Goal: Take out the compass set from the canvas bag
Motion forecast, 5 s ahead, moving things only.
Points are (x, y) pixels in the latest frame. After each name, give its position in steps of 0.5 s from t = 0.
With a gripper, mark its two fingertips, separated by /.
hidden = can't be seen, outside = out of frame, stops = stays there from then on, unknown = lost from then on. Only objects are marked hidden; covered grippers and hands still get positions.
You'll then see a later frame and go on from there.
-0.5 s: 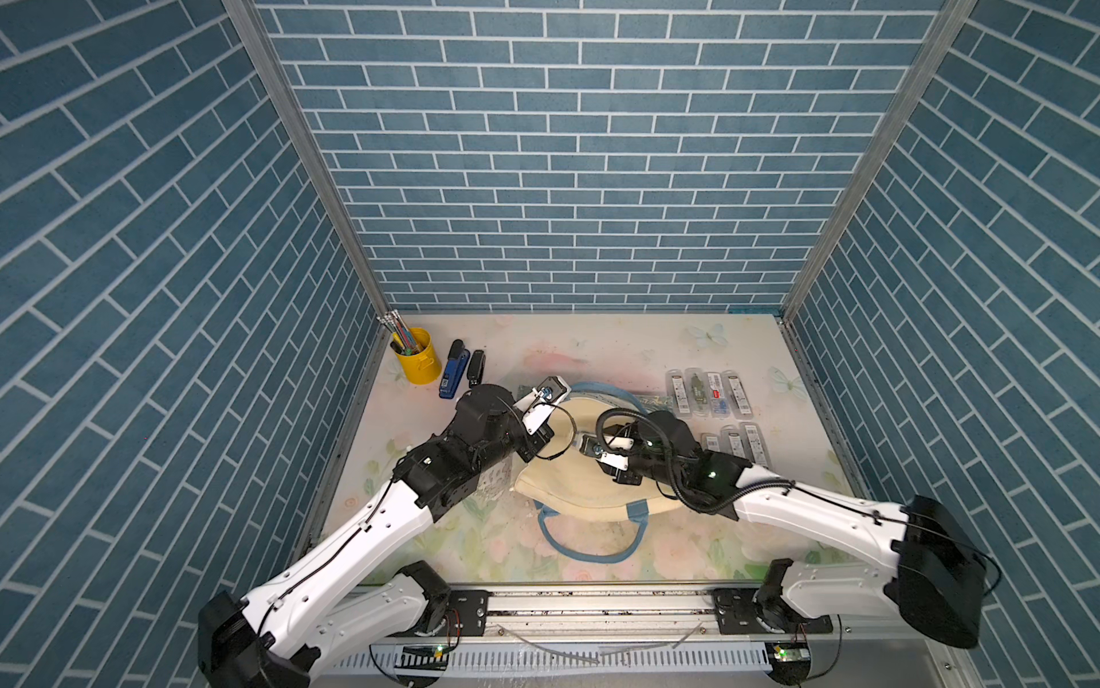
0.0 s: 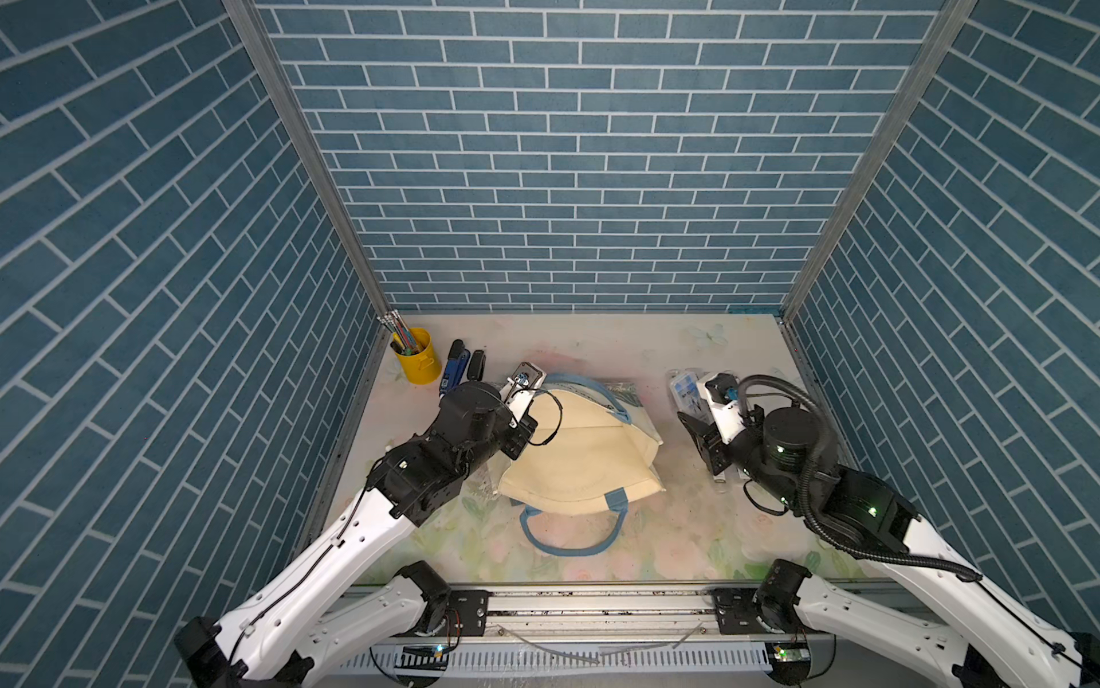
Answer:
cream canvas bag with blue handles: (577, 454) (577, 457) (576, 460) (583, 460) (589, 458) (589, 457) (585, 442) (588, 434) (584, 447) stops
blue compass set in clear case: (689, 399) hidden hidden (694, 464) (694, 464) (694, 464) hidden (694, 464) stops
robot's left gripper: (529, 401)/(531, 402) (524, 406)/(525, 407) (521, 407)/(522, 408) (520, 410)/(522, 411) (529, 403)/(531, 404) (528, 408)/(530, 409) (526, 414)/(528, 415) (543, 415)/(544, 416) (542, 406)/(550, 411) (525, 388)/(557, 408) (438, 377)/(485, 376)
robot's right gripper: (680, 413)/(698, 400) (683, 462)/(701, 464) (687, 471)/(705, 472) (683, 463)/(708, 462) (665, 451)/(684, 435) (609, 521)/(607, 483) (600, 471)/(600, 470) (611, 440)/(610, 440) (606, 461)/(606, 460) (609, 460)/(608, 439) (721, 356)/(744, 351)

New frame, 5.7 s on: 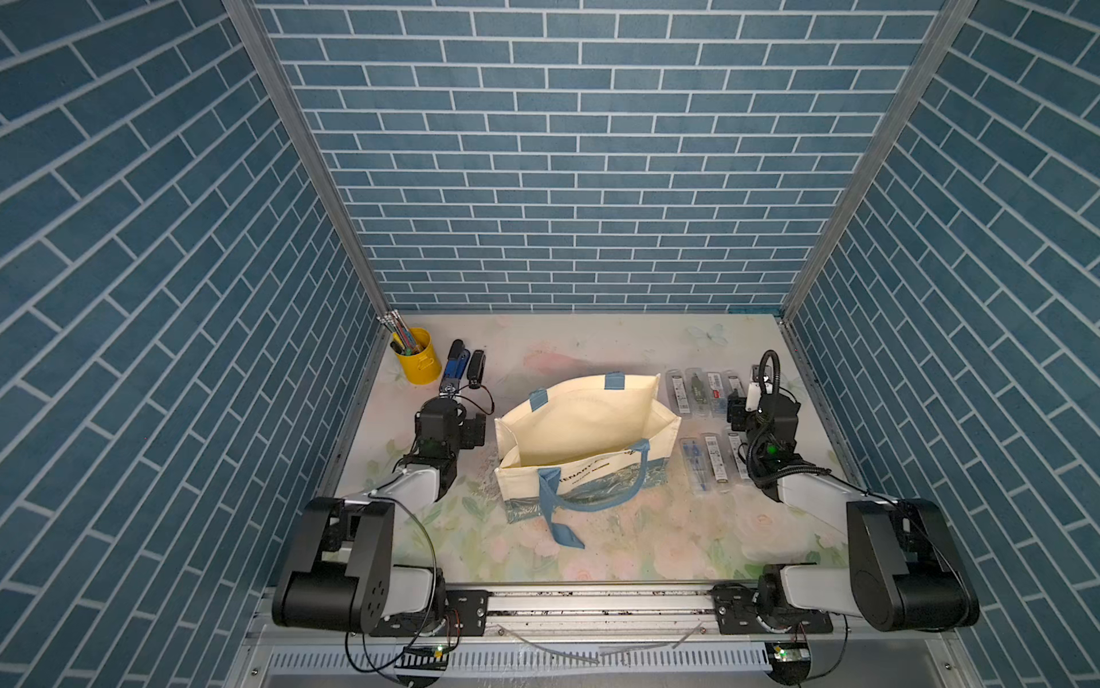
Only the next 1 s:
robot's right gripper: (736, 392)/(770, 393) (736, 411)/(776, 416) (732, 408)/(774, 413)

